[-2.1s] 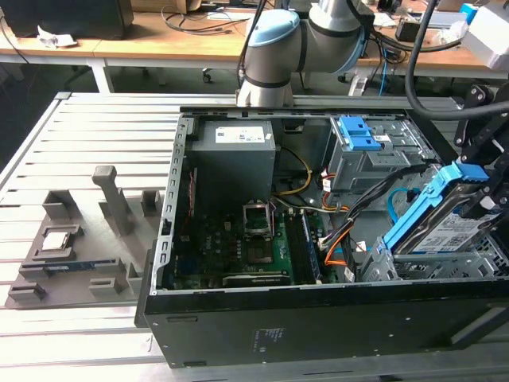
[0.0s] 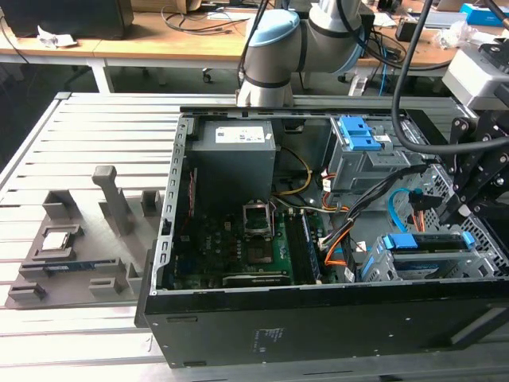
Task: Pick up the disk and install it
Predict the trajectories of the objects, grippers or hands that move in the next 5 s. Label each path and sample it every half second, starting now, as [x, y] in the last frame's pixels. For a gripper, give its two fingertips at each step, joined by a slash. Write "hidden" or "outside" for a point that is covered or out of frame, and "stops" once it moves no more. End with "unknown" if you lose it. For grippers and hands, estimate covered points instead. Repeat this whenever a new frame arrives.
gripper: [453, 212]/[453, 213] [452, 214]/[452, 214] [456, 210]/[457, 210] [462, 206]/[462, 207] [460, 189]/[460, 189] [459, 186]/[459, 186] [457, 184]/[457, 185] [452, 186]/[453, 187] [442, 189]/[443, 189] stops

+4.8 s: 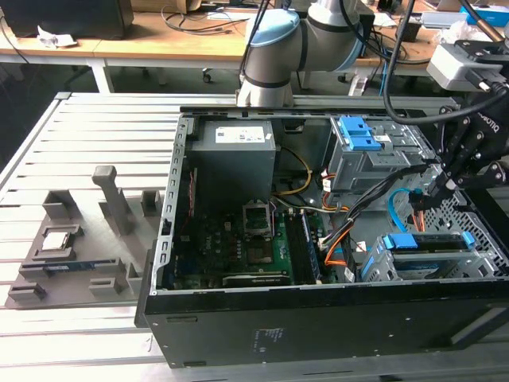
gripper: [442, 189]/[443, 189] [441, 187]/[444, 191] [439, 184]/[446, 195] [437, 183]/[444, 194] [434, 187]/[442, 198] [433, 191]/[440, 201] [435, 194]/[438, 198] [435, 194]/[438, 198] [437, 196]/[439, 200] [440, 202]/[443, 206] [445, 210]/[448, 214]

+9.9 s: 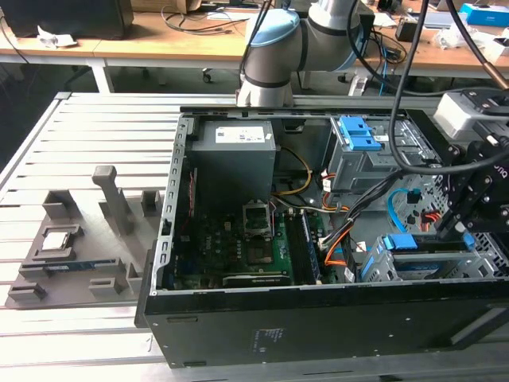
gripper: [451, 225]/[454, 229] [451, 226]/[453, 230] [450, 223]/[455, 232] [458, 211]/[464, 219] [466, 203]/[466, 204] [468, 200]/[469, 200] [468, 200]/[469, 200] [468, 200]/[469, 200] [458, 188]/[467, 200] [435, 180]/[443, 191] [410, 183]/[418, 194]

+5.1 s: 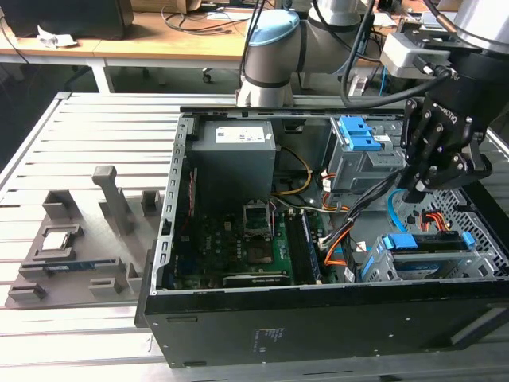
blue SATA data cable: [402, 207] [401, 207] [401, 208] [402, 211] [407, 215] [411, 217] [414, 218] stops
gripper: [408, 185]/[415, 196] [408, 185]/[415, 196] [411, 189]/[413, 192] [414, 197]/[417, 200] [424, 215]/[426, 219] [427, 220]/[430, 224] [432, 221]/[434, 225] [436, 222]/[439, 226] stops

